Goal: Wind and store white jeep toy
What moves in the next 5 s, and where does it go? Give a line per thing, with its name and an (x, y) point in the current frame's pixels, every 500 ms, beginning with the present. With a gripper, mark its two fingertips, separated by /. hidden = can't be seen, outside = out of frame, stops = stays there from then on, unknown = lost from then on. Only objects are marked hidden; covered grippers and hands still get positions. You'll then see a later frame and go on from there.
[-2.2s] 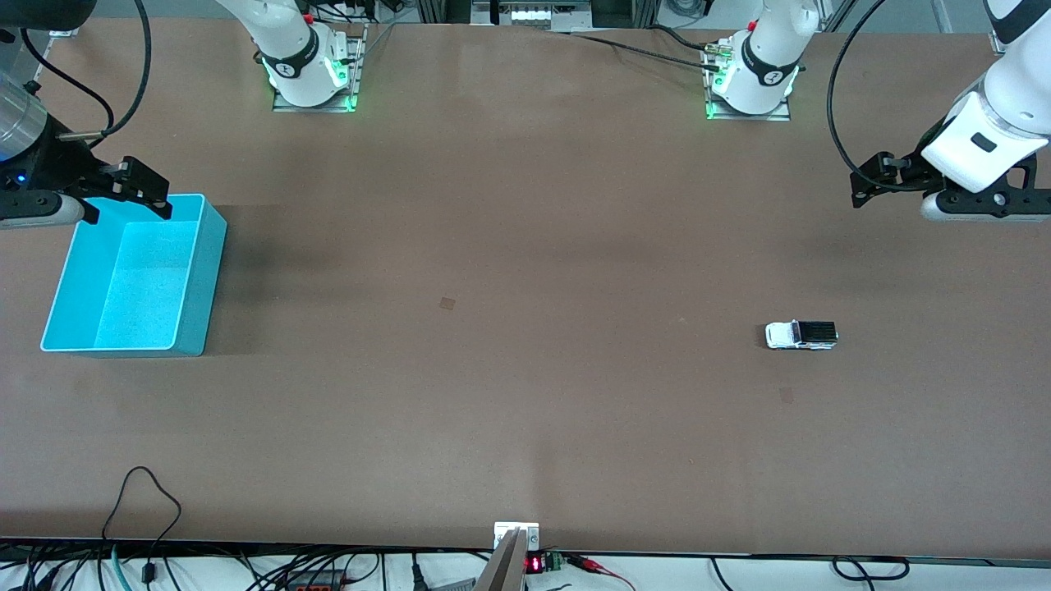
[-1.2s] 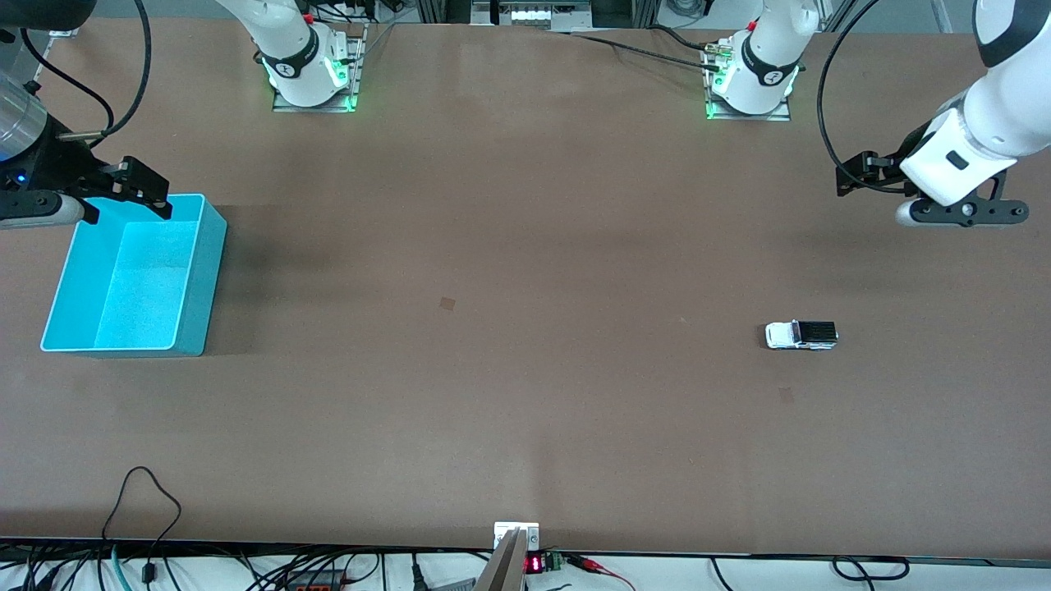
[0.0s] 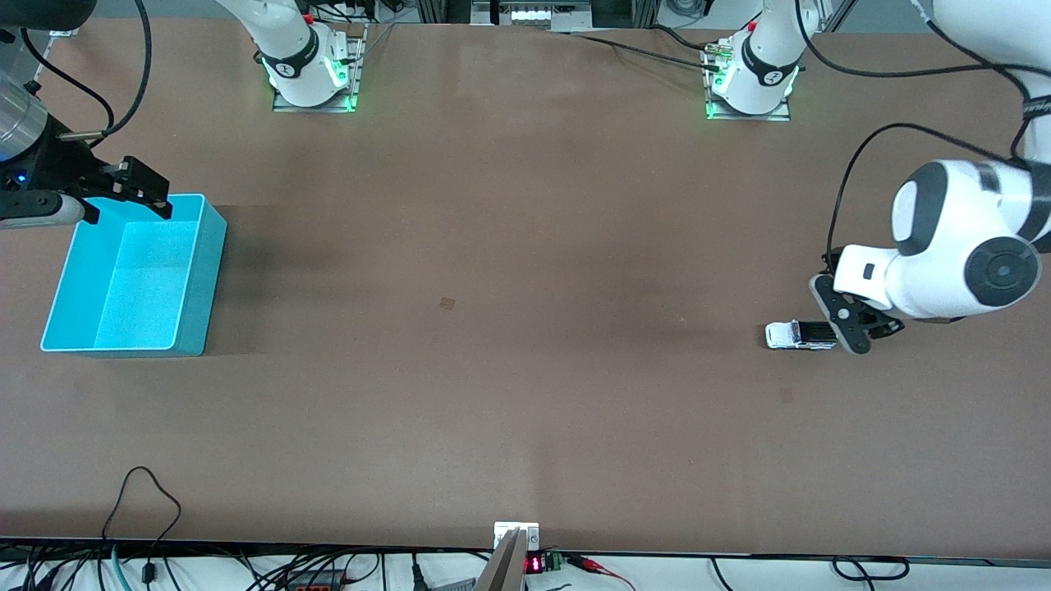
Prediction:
white toy jeep: (801, 335) (801, 335) (801, 335) (801, 335) (812, 335) (838, 335) (863, 335) (887, 334) (910, 333) (905, 333) (877, 333)
robot's left gripper: (826, 274)/(852, 318) (816, 294)/(826, 338) (807, 308)/(816, 350) (806, 317)/(811, 347) (807, 322)/(811, 343) (831, 322)/(834, 343) (889, 322)/(894, 343) (910, 322)/(915, 343) (917, 322)/(921, 342) (908, 318)/(913, 344) (909, 312)/(914, 354)

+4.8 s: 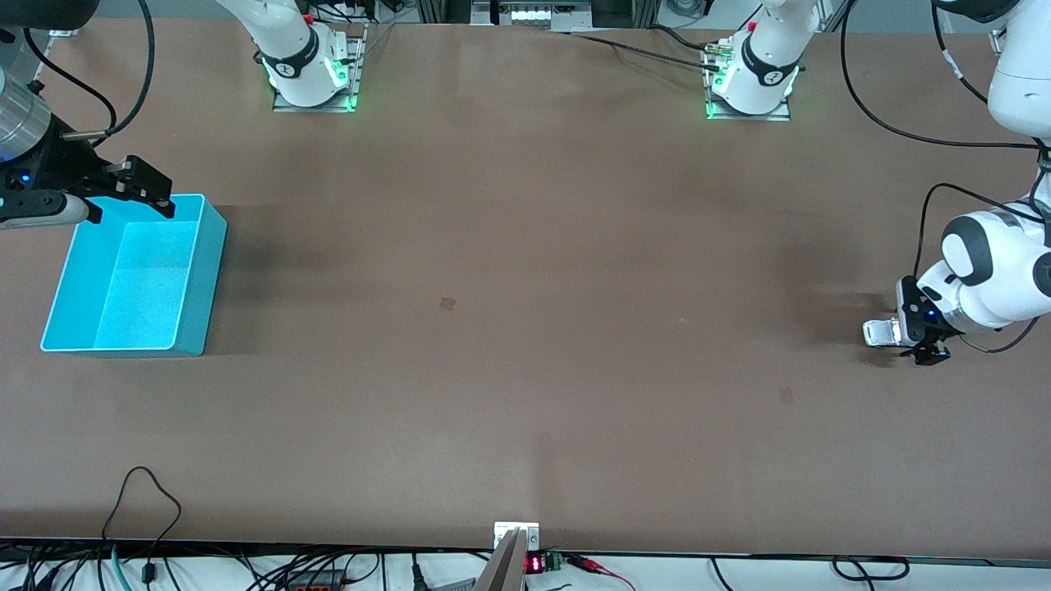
white toy jeep: (900, 333) (852, 332) (765, 332) (649, 330) (511, 329) (383, 326) (275, 324) (241, 322) stops
robot's left gripper: (901, 312)/(906, 352) (919, 301)/(926, 346) (919, 279)/(939, 325) (897, 261)/(937, 300) (865, 239)/(926, 260) (882, 226)/(949, 233) (878, 219)/(944, 225) (883, 218)/(949, 224) (882, 219)/(948, 223) (878, 219)/(944, 223) (873, 219)/(939, 223)
robot's right gripper: (99, 218)/(166, 213) (99, 218)/(166, 213) (100, 218)/(166, 213) (100, 218)/(166, 213) (100, 218)/(167, 213) (100, 218)/(167, 213) (100, 218)/(167, 213) (101, 218)/(167, 213) (123, 246)/(182, 229) (141, 286)/(177, 242) (205, 335)/(217, 289)

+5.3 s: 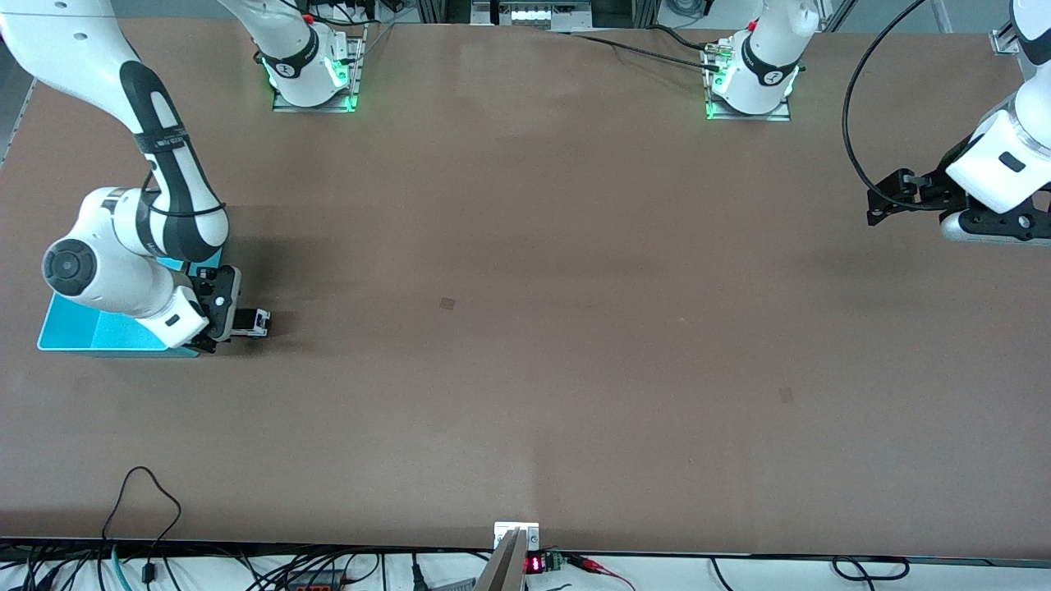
white toy jeep: (238, 322) (238, 322) (238, 322) (219, 339) (188, 347) (128, 315) (130, 288) (146, 267) (155, 257) stops
robot's right gripper: (224, 339)/(232, 295) (230, 340)/(239, 298) (235, 334)/(240, 309) (228, 355)/(234, 332) (178, 366)/(193, 341) (107, 327)/(133, 312) (114, 287)/(140, 284) (138, 267)/(162, 265) (140, 258)/(163, 257) (109, 265)/(155, 262) (67, 278)/(122, 266)

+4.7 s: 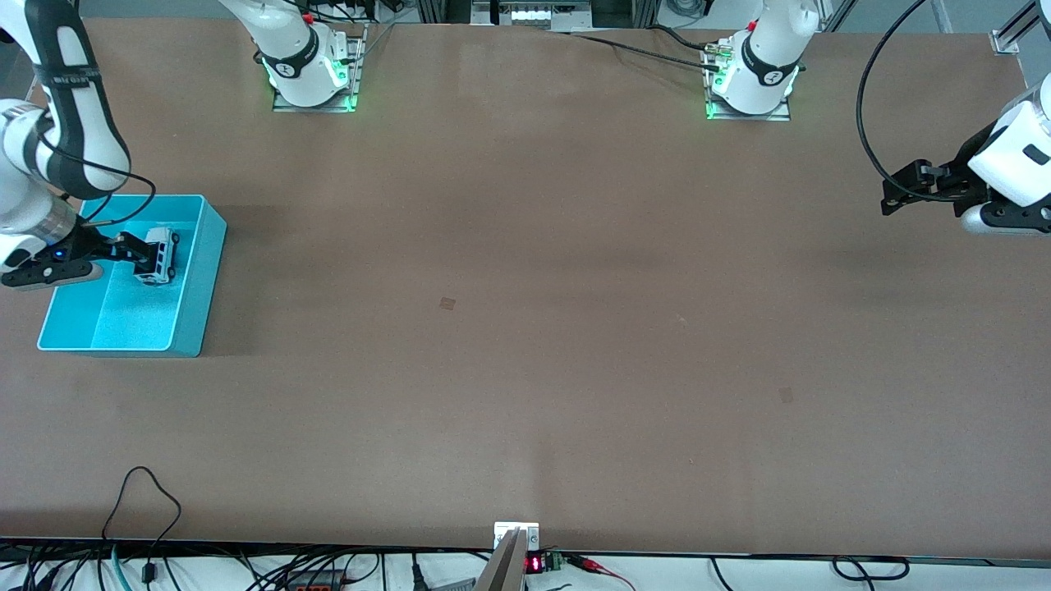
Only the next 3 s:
robot's right gripper: (94, 273)/(143, 266) (59, 285)/(117, 272) (70, 277)/(130, 267) (94, 235)/(155, 233) (102, 207)/(165, 209) (91, 190)/(156, 192) (91, 190)/(156, 192)

